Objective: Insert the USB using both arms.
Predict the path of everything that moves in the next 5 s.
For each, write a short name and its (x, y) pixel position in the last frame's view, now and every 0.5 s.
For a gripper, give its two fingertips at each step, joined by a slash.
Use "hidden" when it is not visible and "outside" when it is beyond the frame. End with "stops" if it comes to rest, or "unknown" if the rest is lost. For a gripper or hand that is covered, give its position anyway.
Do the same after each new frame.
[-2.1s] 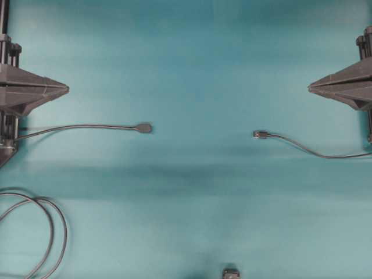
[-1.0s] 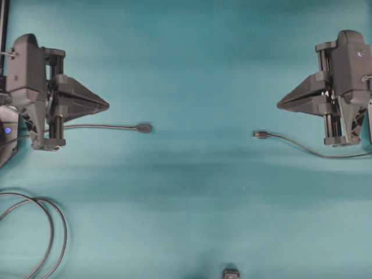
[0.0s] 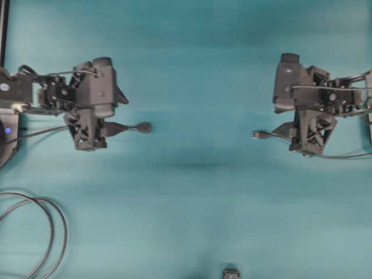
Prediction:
robot's left gripper: (124, 102)/(124, 133) (132, 106)/(132, 136) (137, 108)/(135, 138) (136, 108)/(135, 138) (136, 109)/(135, 138) (135, 110)/(134, 138) (140, 115)/(138, 141) (141, 121)/(139, 143) (142, 122)/(140, 143) (142, 126)/(141, 136) (143, 126)/(142, 136)
robot's right gripper: (270, 133)/(274, 108) (264, 142)/(268, 118) (262, 144)/(266, 121) (260, 145)/(262, 130) (260, 152)/(262, 137) (262, 154)/(263, 138) (263, 154)/(265, 138) (271, 156)/(271, 147) (267, 155)/(267, 145) (265, 154)/(265, 144) (267, 152)/(267, 142)

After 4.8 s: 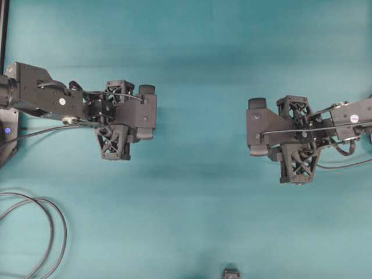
black USB socket connector: hidden hidden (138, 133) (145, 121) (165, 105) (181, 99) (190, 98) (194, 99) (196, 100) stops
black USB plug with metal tip: hidden (269, 129) (267, 87) (269, 62) (258, 62) (242, 71) (229, 81) (216, 91) (213, 93) stops
robot's left gripper: (142, 126)/(141, 136) (139, 124)/(139, 134) (138, 124)/(138, 133) (141, 130)/(139, 131) (166, 108)/(163, 105) (184, 102)/(182, 99) (196, 111)/(194, 108) (198, 104)/(196, 102) (198, 103)/(197, 101) (199, 108)/(197, 105) (200, 103)/(199, 100)
robot's right gripper: (267, 153)/(267, 143) (273, 138)/(273, 127) (275, 87)/(275, 75) (278, 66)/(277, 56) (263, 65)/(263, 57) (250, 72)/(249, 66) (238, 81)/(237, 76) (222, 95)/(220, 91) stops

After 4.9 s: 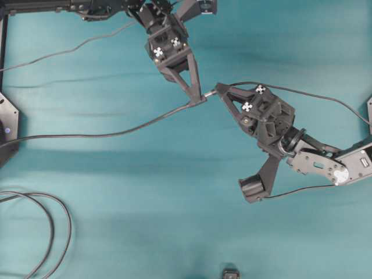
black USB socket connector: (198, 101) (197, 100) (197, 99) (197, 99) (199, 100) (201, 101) (202, 100) (202, 99) (203, 94) (205, 96) (208, 113)
black USB plug with metal tip: (212, 92) (212, 92) (213, 92) (212, 92) (212, 92) (213, 92) (214, 93) (214, 93) (216, 89) (218, 91) (221, 109)
robot's left gripper: (200, 106)/(199, 103) (200, 102)/(199, 100) (200, 103)/(198, 100) (200, 103)/(198, 101) (201, 104)/(199, 101) (207, 101)/(205, 99) (211, 99)/(210, 97) (212, 98)/(211, 96) (214, 95)/(212, 93) (216, 95)/(214, 94) (208, 98)/(209, 103)
robot's right gripper: (221, 94)/(219, 90) (222, 94)/(220, 89) (222, 94)/(220, 90) (222, 95)/(220, 91) (216, 99)/(213, 94) (215, 99)/(213, 95) (215, 102)/(213, 98) (214, 105)/(212, 100) (217, 97)/(216, 86) (221, 111)/(222, 89) (243, 113)/(276, 73)

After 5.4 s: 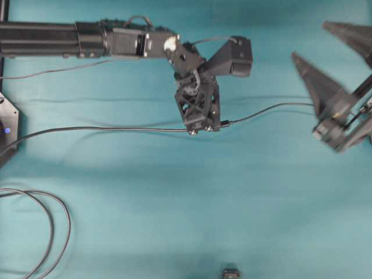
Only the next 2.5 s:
robot's left gripper: (219, 126)/(219, 134) (213, 126)/(212, 135) (222, 110)/(221, 140) (200, 92)/(200, 129) (116, 49)/(120, 92) (105, 46)/(111, 87)
robot's right gripper: (290, 64)/(333, 24) (304, 48)/(347, 11) (305, 56)/(343, 18) (334, 49)/(362, 11) (325, 15)/outside (295, 48)/(302, 7)

